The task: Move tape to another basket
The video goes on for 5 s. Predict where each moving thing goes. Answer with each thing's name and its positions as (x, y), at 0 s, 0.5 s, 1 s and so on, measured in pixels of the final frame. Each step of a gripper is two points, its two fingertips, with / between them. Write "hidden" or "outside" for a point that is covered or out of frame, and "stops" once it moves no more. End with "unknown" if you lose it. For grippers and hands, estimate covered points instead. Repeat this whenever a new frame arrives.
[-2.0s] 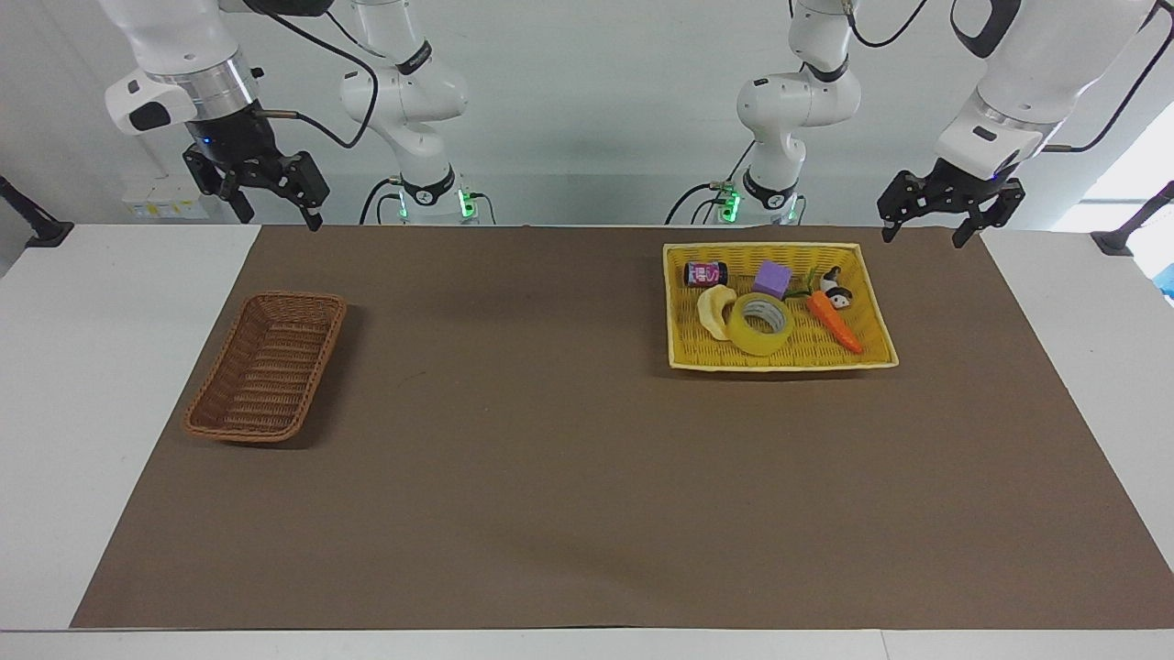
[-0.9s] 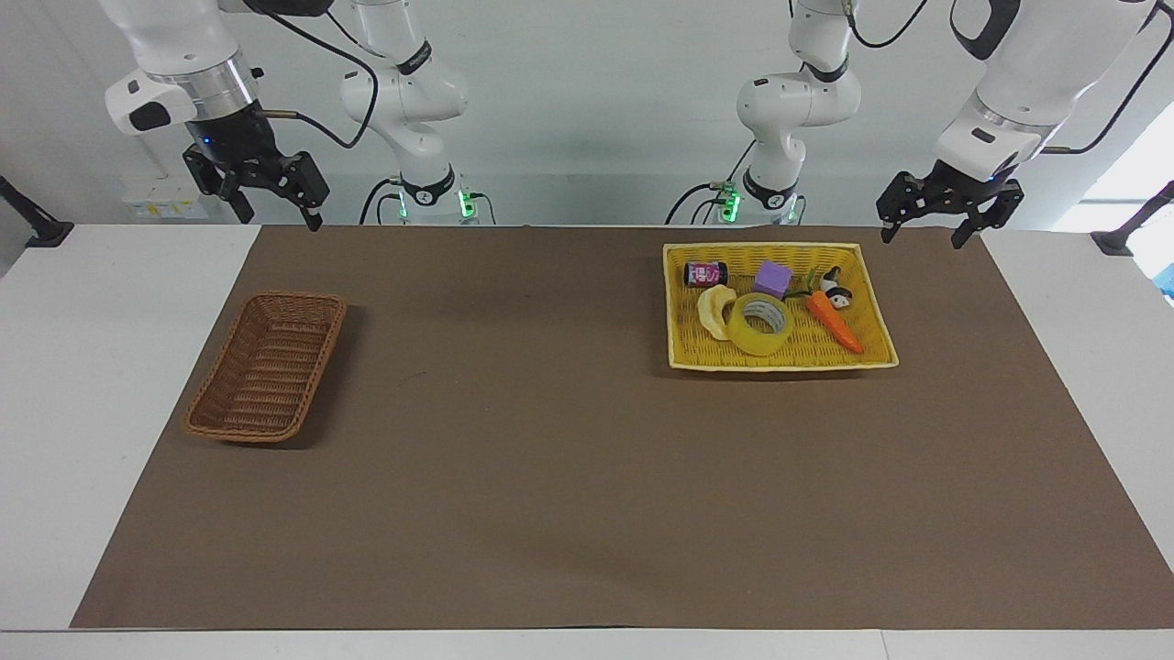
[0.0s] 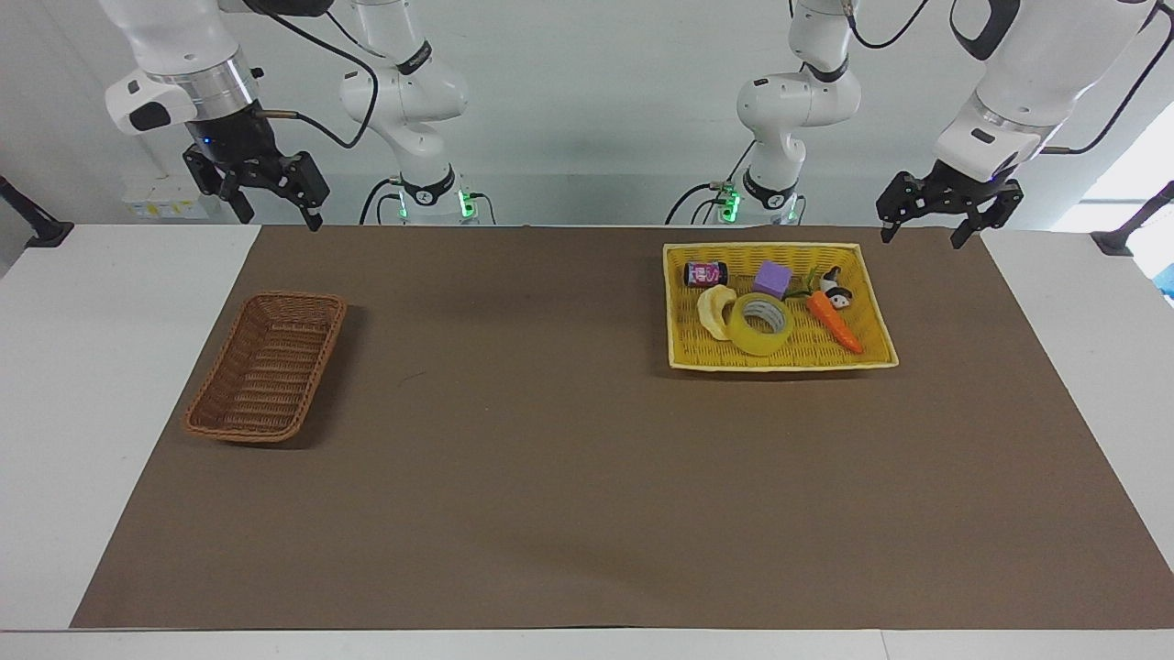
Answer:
right gripper: (886, 240)/(956, 246) (886, 240)/(956, 246) (886, 240)/(956, 246) (884, 240)/(954, 246) (882, 241)/(951, 247) (860, 254)/(927, 260) (812, 292)/(870, 302) (781, 311)/(829, 321) (765, 317)/(795, 326) (759, 316)/(773, 325) (773, 309)/(782, 320)

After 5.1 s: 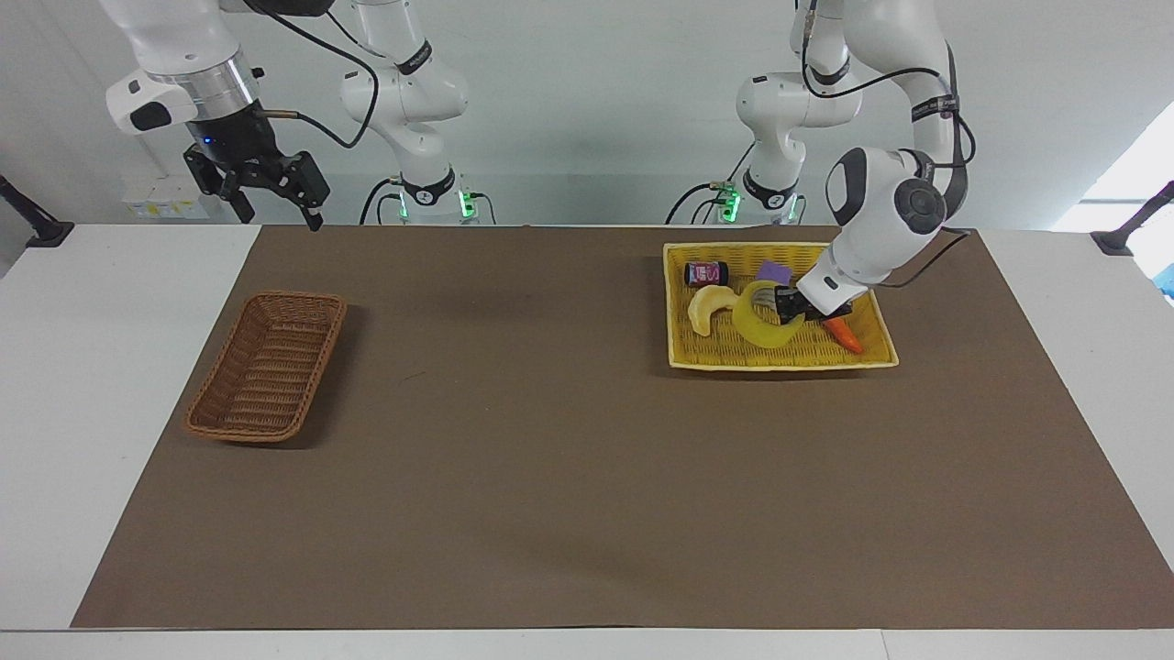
yellow tape roll: (767, 315) (785, 315) (732, 306) (648, 284) (600, 273) (585, 263) (562, 245) (533, 226) (511, 217) (497, 214) (493, 227)
left gripper: (248, 220)/(315, 227) (248, 220)/(315, 227) (248, 220)/(315, 227) (248, 220)/(315, 227) (249, 219)/(317, 227) (285, 223)/(353, 223) (374, 234)/(435, 214) (452, 245)/(495, 209) (471, 243)/(504, 210) (470, 231)/(499, 209) (484, 224)/(493, 216)
right gripper: (776, 308)/(785, 319) (796, 308)/(805, 319) (745, 299)/(754, 310) (660, 276)/(669, 287) (613, 263)/(620, 274) (597, 255)/(605, 266) (574, 238)/(582, 249) (546, 218)/(552, 229) (525, 210)/(531, 221) (510, 209)/(517, 220) (508, 202)/(558, 218)

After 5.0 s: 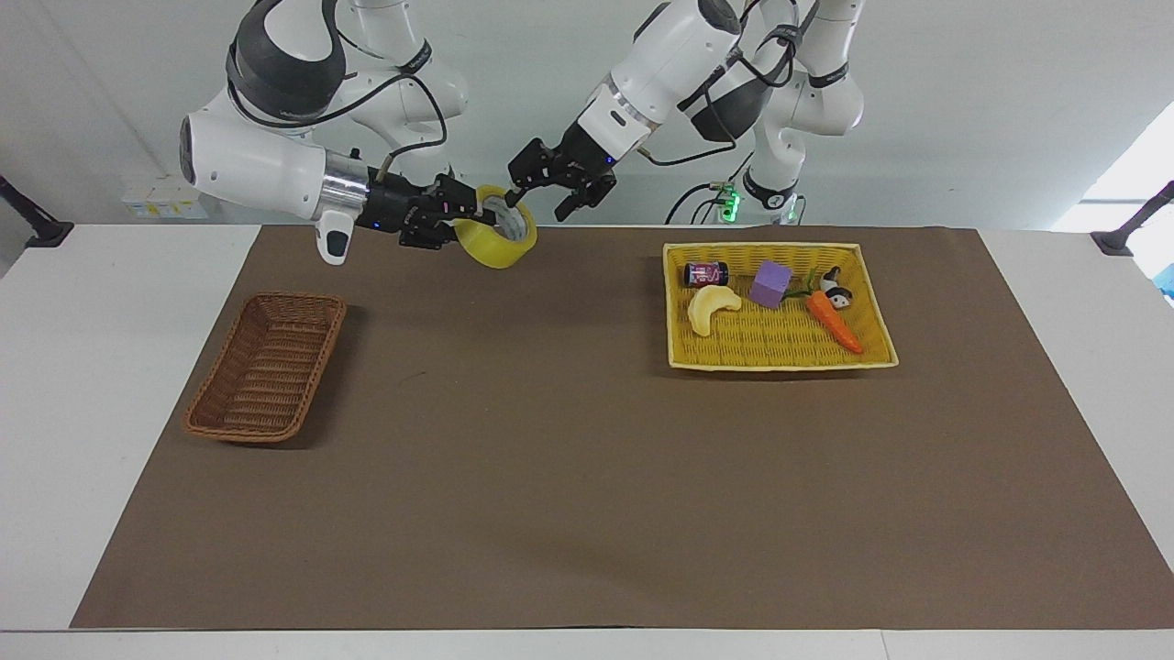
yellow tape roll: (493, 227) (435, 246) (362, 274) (299, 309) (259, 346) (256, 363) (264, 370) (263, 355) (257, 350) stops
left gripper: (484, 224)/(493, 216) (423, 241)/(432, 235) (346, 274)/(356, 267) (290, 307)/(302, 299) (246, 341)/(273, 330) (235, 360)/(271, 344) (238, 371)/(277, 349) (250, 357)/(312, 338) (293, 317)/(360, 313) (307, 286)/(374, 288) (270, 213)/(344, 218)
right gripper: (508, 202)/(558, 218) (615, 239)/(658, 241) (729, 287)/(756, 282) (807, 304)/(851, 301) (861, 265)/(927, 267) (889, 240)/(957, 244) (898, 240)/(966, 244) (914, 240)/(982, 241) stops

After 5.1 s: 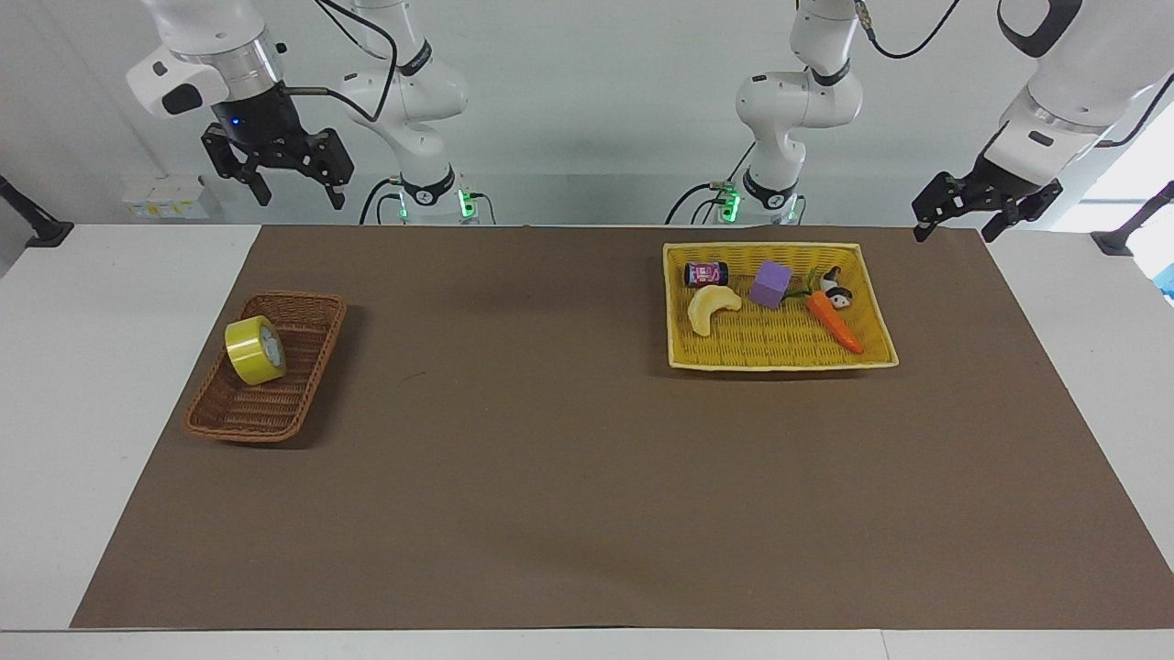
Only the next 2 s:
left gripper: (264, 202)/(339, 207) (244, 189)/(317, 193) (243, 193)/(314, 197) (258, 188)/(329, 191) (264, 193)/(336, 196)

